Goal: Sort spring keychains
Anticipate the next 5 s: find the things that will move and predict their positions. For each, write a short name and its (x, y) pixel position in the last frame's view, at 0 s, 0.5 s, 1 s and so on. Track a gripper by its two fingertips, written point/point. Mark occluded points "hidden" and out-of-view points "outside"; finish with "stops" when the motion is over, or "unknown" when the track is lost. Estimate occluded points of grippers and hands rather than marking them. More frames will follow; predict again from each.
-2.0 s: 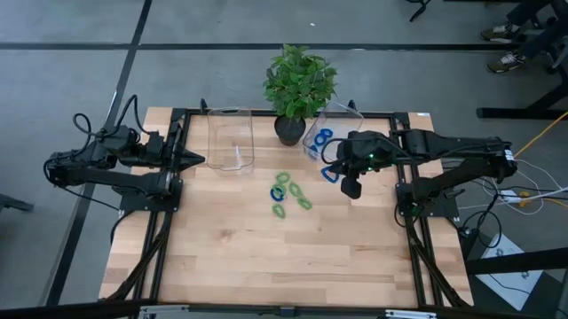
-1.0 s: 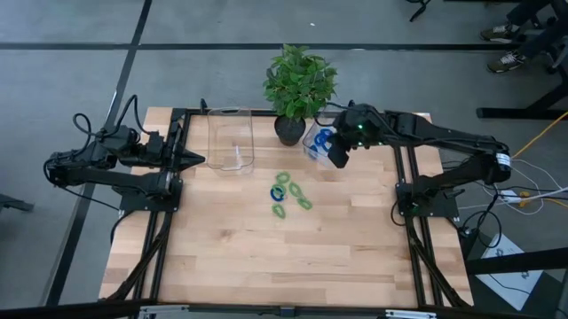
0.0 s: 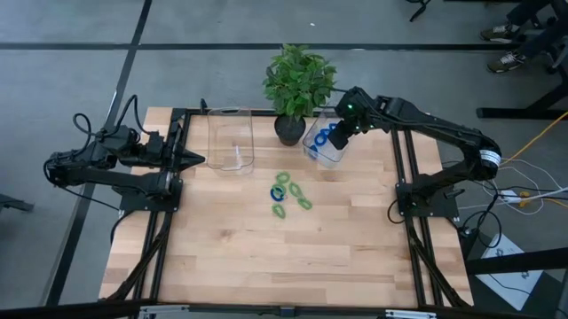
blue spring keychain: (335, 131) (329, 142) (324, 151) (324, 151) hidden hidden hidden hidden hidden hidden hidden
robot's right gripper: (337, 126)/(339, 124) (333, 131)/(338, 125) (334, 138)/(337, 132) (324, 149)/(327, 144) (305, 152)/(307, 147) (292, 156)/(295, 151) (288, 159)/(289, 154) (293, 171)/(295, 166) (291, 185)/(292, 180) (272, 201)/(273, 195) (279, 214)/(277, 208)

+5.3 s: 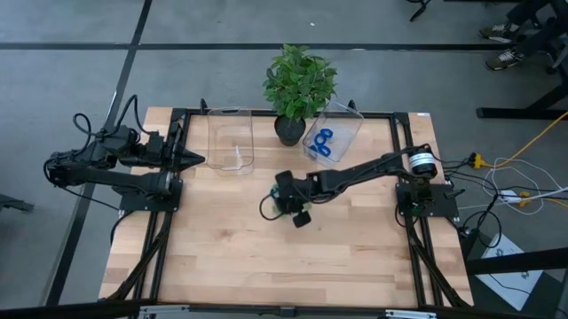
blue spring keychain: hidden (277, 194) (277, 194) hidden hidden hidden (263, 210) (242, 204) (244, 193) (267, 178) (291, 162)
green spring keychain: (279, 191) hidden hidden hidden hidden hidden (276, 203) stops
robot's right gripper: (280, 205)/(277, 199) (281, 201)/(278, 196) (282, 202)/(278, 197) (283, 196)/(280, 190) (286, 196)/(285, 193) (284, 208)/(284, 208) (266, 211)/(266, 211) (247, 202)/(246, 202) (244, 192)/(244, 192) (274, 175)/(274, 174) (295, 163)/(295, 163)

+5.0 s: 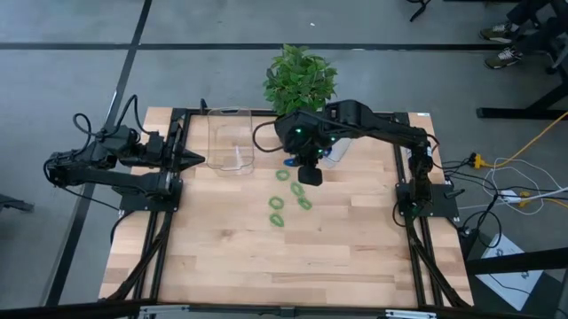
blue spring keychain: (291, 162) (302, 160) (314, 150) (332, 137) hidden hidden hidden hidden hidden hidden hidden
robot's right gripper: (295, 163)/(295, 163) (306, 161)/(306, 161) (317, 147)/(317, 147) (333, 139)/(333, 139) (342, 120)/(342, 119) (339, 118)/(344, 116) (334, 125)/(341, 120) (323, 149)/(328, 142) (321, 169)/(323, 161) (320, 184)/(322, 176) (335, 189)/(332, 181)

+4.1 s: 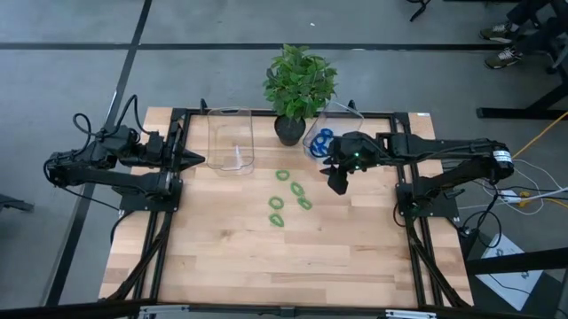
robot's left gripper: (206, 159)/(206, 160) (206, 159)/(206, 160) (202, 152)/(202, 153) (200, 149)/(200, 150) (238, 159)/(238, 159) (255, 155)/(255, 155) (265, 166)/(265, 166) (276, 189)/(276, 189) (283, 189)/(283, 189) (282, 195)/(282, 195) (276, 195)/(276, 195)
robot's right gripper: (321, 170)/(323, 162) (324, 192)/(324, 184) (340, 188)/(336, 180) (351, 181)/(348, 174) (362, 181)/(359, 174) (359, 189)/(356, 181) (354, 197)/(353, 189) stops

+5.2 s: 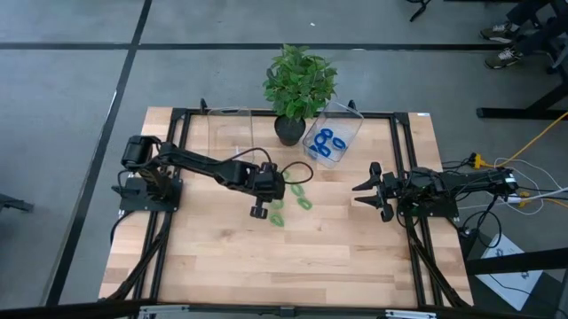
green spring keychain: (276, 203) (276, 203) hidden hidden hidden hidden hidden (269, 148) (249, 133) hidden hidden
robot's left gripper: (276, 195)/(276, 195) (276, 197)/(274, 205) (279, 195)/(277, 205) (279, 202)/(276, 209) (276, 205)/(275, 208) (281, 203)/(281, 203) (280, 177)/(280, 177) (269, 150)/(270, 151) (251, 135)/(252, 135) (230, 114)/(230, 115) (223, 109)/(223, 109)

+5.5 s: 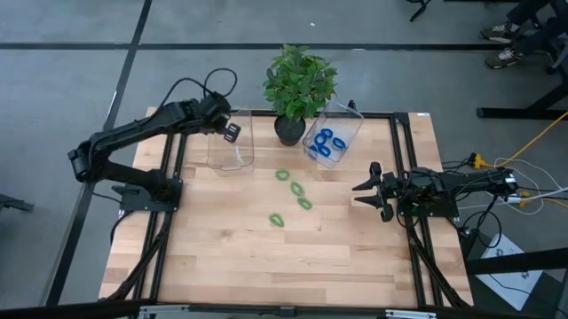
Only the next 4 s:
robot's left gripper: (225, 121)/(225, 122) (230, 134)/(231, 134) (227, 128)/(231, 129) (238, 136)/(243, 139) (268, 153)/(270, 157) (276, 176)/(276, 182) (285, 197)/(284, 203) (281, 214)/(279, 219) (280, 214)/(278, 219)

